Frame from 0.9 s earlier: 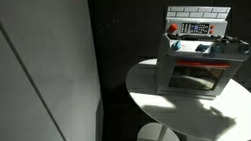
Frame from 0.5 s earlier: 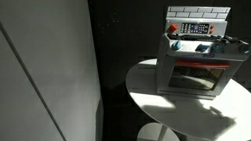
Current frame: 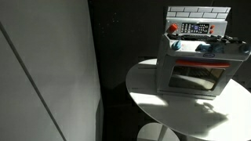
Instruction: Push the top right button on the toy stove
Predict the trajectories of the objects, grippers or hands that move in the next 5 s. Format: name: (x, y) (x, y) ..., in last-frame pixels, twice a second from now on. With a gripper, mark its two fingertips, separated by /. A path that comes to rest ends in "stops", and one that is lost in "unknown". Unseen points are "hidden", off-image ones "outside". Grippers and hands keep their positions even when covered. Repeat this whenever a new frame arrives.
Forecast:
black robot gripper: outside outside outside (235, 30)/(249, 31) (233, 32)/(249, 32) (229, 32)/(247, 33) (222, 32)/(240, 32) (217, 29)/(236, 30) (214, 29)/(233, 29) (213, 29)/(231, 30) (212, 29)/(230, 30)

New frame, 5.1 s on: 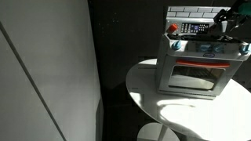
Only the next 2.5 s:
black robot gripper: (212, 29)/(230, 30) (211, 29)/(229, 30) (213, 29)/(231, 30) (222, 29)/(241, 30) (236, 27)/(249, 28) outside

